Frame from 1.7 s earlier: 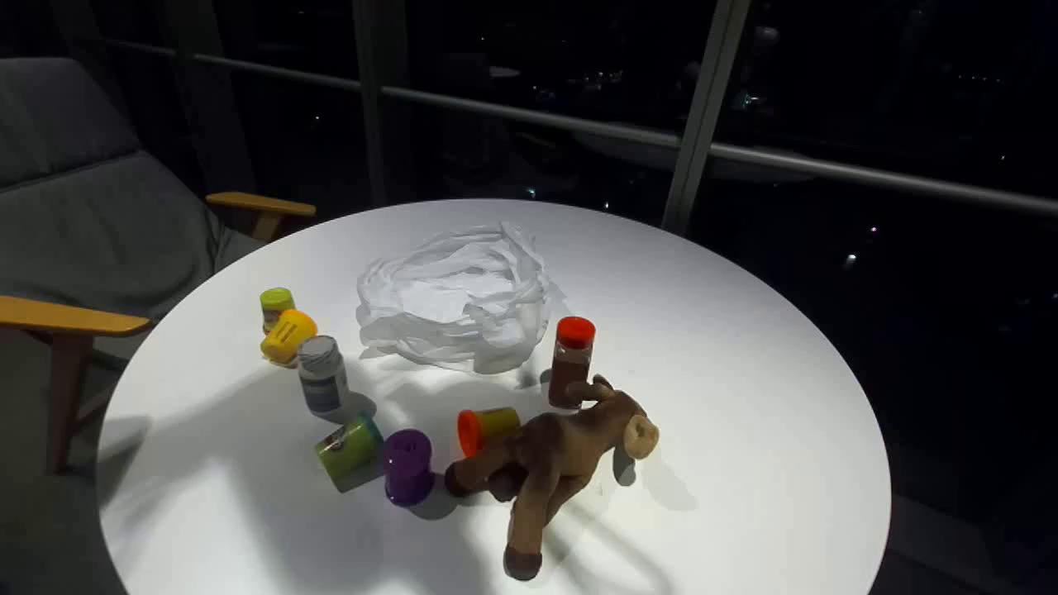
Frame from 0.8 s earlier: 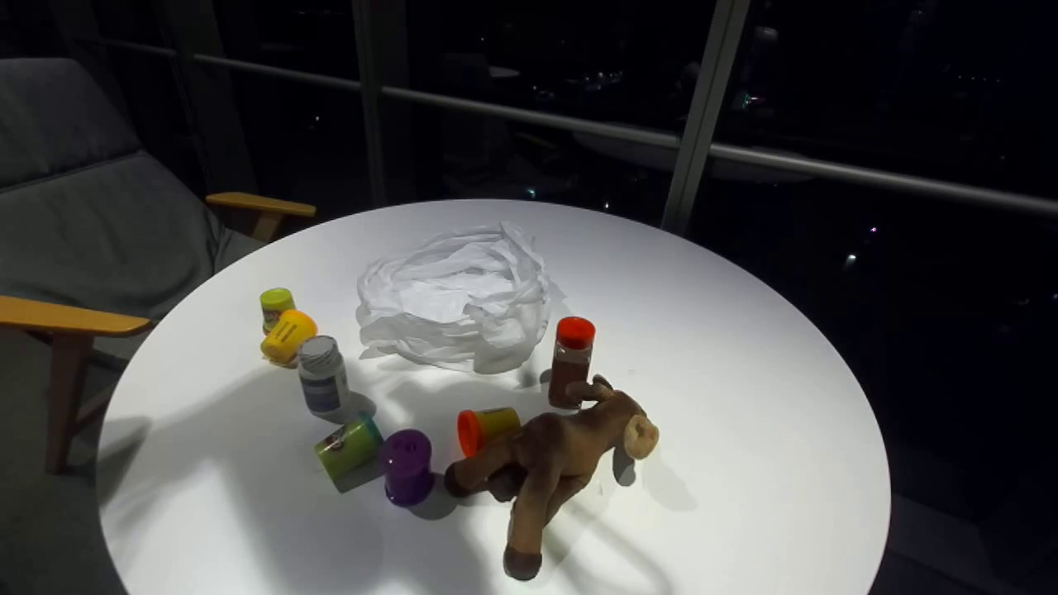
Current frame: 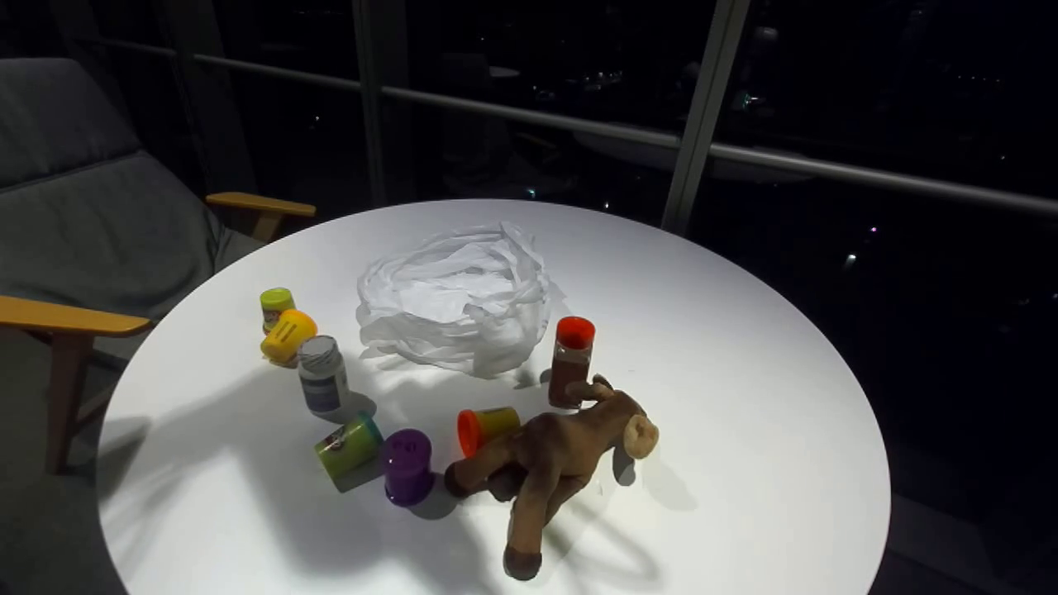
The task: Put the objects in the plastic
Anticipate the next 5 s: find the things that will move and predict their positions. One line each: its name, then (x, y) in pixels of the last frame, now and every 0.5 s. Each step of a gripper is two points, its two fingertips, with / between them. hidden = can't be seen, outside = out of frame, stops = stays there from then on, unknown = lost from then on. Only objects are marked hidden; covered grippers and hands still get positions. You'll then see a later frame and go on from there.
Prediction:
spice jar with red lid: (570, 362) (570, 362) (570, 362) (570, 362) (570, 362) (582, 365) (594, 368) (537, 318) (469, 259) (444, 291) (441, 306)
gripper: outside (585, 199)/(484, 159) (559, 310)/(476, 276) (552, 358)/(476, 330) (596, 342)/(522, 325) (613, 342)/(544, 327) (618, 349)/(579, 341) (607, 280)/(568, 273) (496, 206)/(462, 198) (461, 280)/(431, 271) (472, 290)/(429, 279)

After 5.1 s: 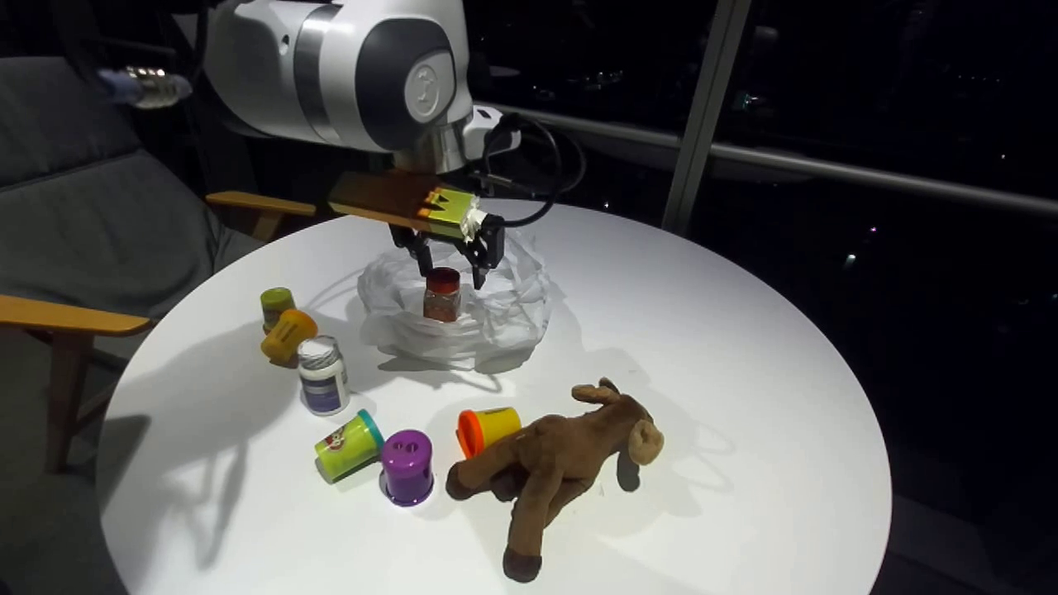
white pill bottle: (322, 375) (322, 375) (322, 375) (322, 375) (322, 375) (322, 375) (322, 375) (322, 375) (322, 375) (332, 378) (327, 306)
gripper: (476, 286)/(428, 275) (456, 230)/(391, 218) (343, 275)/(277, 249) (370, 372)/(304, 335) (358, 389)/(289, 348) (356, 396)/(287, 355) (331, 388)/(257, 358) (330, 358)/(257, 346) (361, 356)/(294, 346) (348, 371)/(308, 363) (344, 313)/(309, 308)

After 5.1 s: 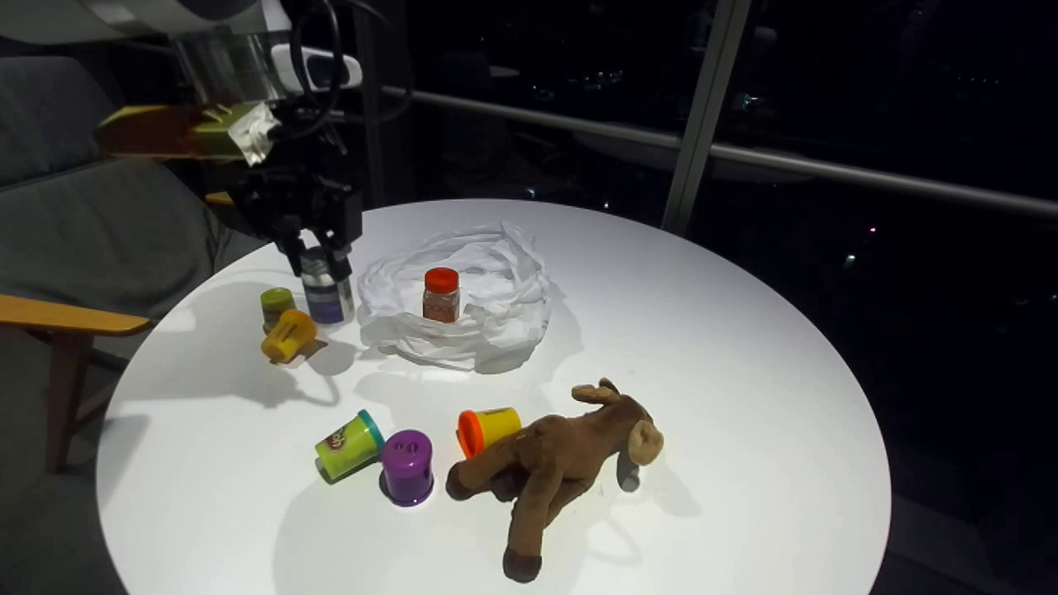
white pill bottle: (326, 286) (366, 287) (406, 288) (433, 289) (433, 289) (433, 289) (433, 289) hidden hidden hidden hidden
purple pencil sharpener: (407, 468) (407, 468) (407, 468) (407, 468) (407, 468) (407, 468) (407, 468) (407, 468) (407, 468) (407, 459) (407, 417)
gripper: (342, 277)/(307, 274) (385, 246)/(354, 248) (436, 262)/(409, 264) (449, 266)/(406, 267) (414, 234)/(360, 234) (387, 305)/(333, 290) (365, 461)/(313, 409) (386, 480)/(333, 426) (419, 487)/(370, 430) (421, 489)/(394, 452) (418, 468)/(394, 437)

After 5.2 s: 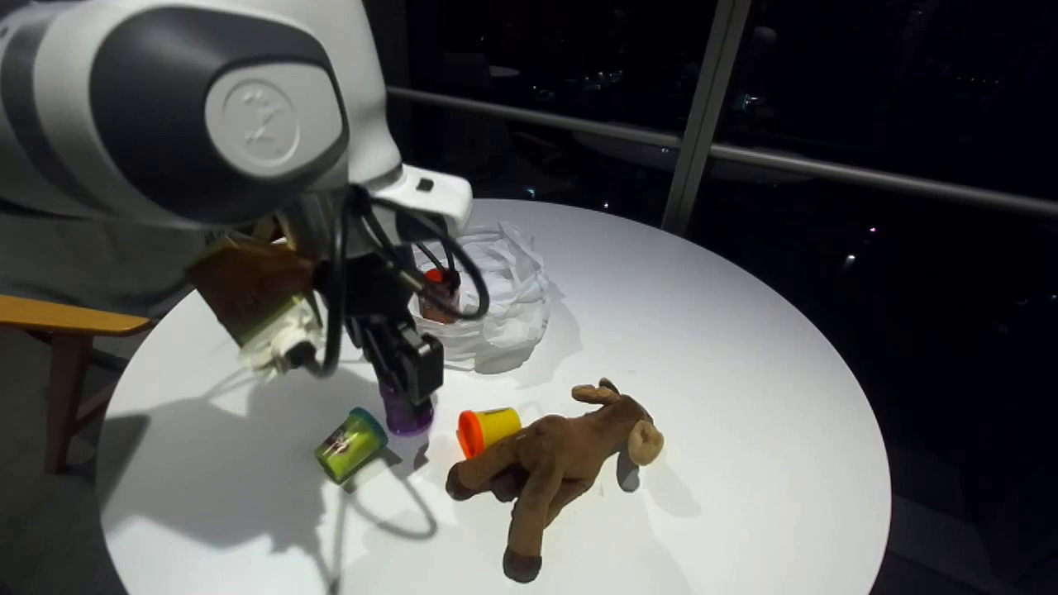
purple pencil sharpener: (407, 400) (422, 238) (460, 220) (486, 263) (484, 293) (481, 306) stops
gripper: (419, 411)/(392, 387) (436, 232)/(406, 225) (474, 219)/(448, 215) (506, 270)/(480, 264) (495, 288)/(469, 281) (508, 274)/(461, 260) (481, 223)/(429, 210) (390, 279)/(327, 263) (323, 425)/(247, 395) (339, 467)/(256, 444) (375, 446)/(300, 428)

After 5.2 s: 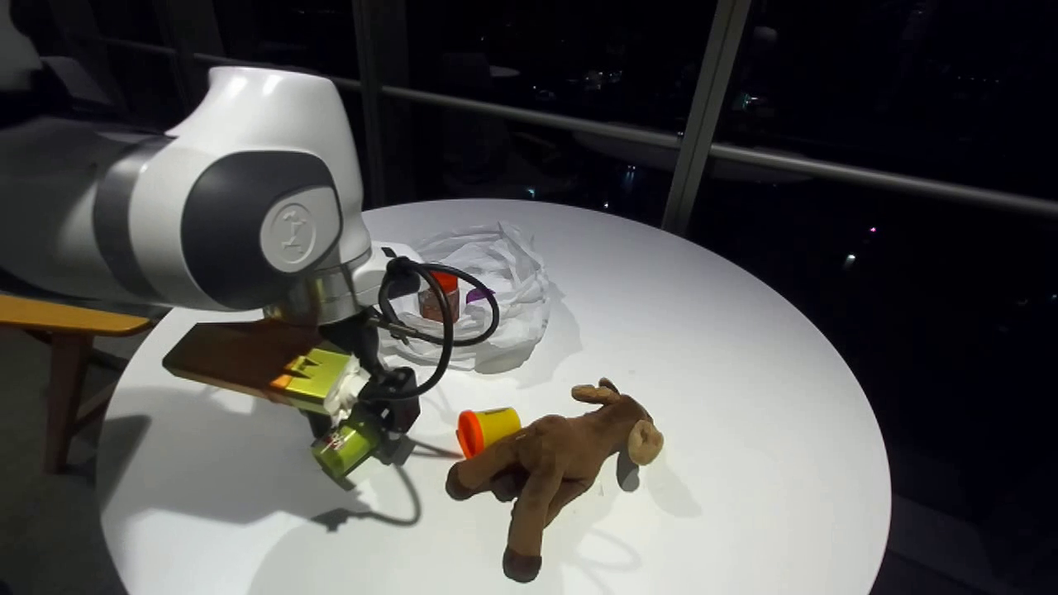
green Play-Doh tub with teal lid: (349, 443) (347, 347) (345, 250) (400, 212) (464, 230) (469, 264) (469, 272) (469, 271) hidden hidden hidden
gripper: (388, 447)/(320, 431) (375, 445)/(338, 434) (368, 294)/(335, 287) (433, 208)/(405, 201) (491, 246)/(467, 240) (508, 250)/(478, 242) (511, 236)/(469, 223) (505, 247)/(461, 231) (480, 317)/(433, 288) (460, 385)/(415, 339) (472, 425)/(429, 374)

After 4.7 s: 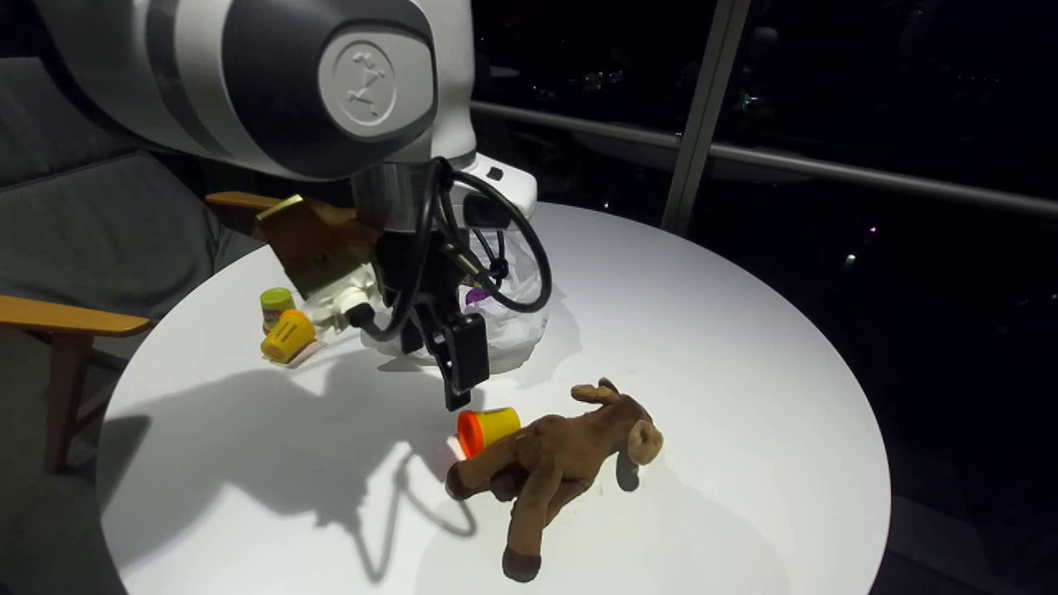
yellow Play-Doh tub with orange lid: (488, 431) (488, 431) (488, 431) (490, 412) (494, 380) (478, 284) (453, 214) (476, 260) (477, 272) (477, 284) (478, 293)
gripper: (457, 402)/(413, 352) (481, 426)/(439, 377) (504, 431)/(462, 384) (512, 446)/(477, 406) (512, 420)/(493, 399) (506, 279)/(485, 267) (478, 211)/(458, 203) (496, 259)/(478, 251) (492, 261)/(456, 251) (467, 211)/(421, 202) (351, 202)/(296, 195)

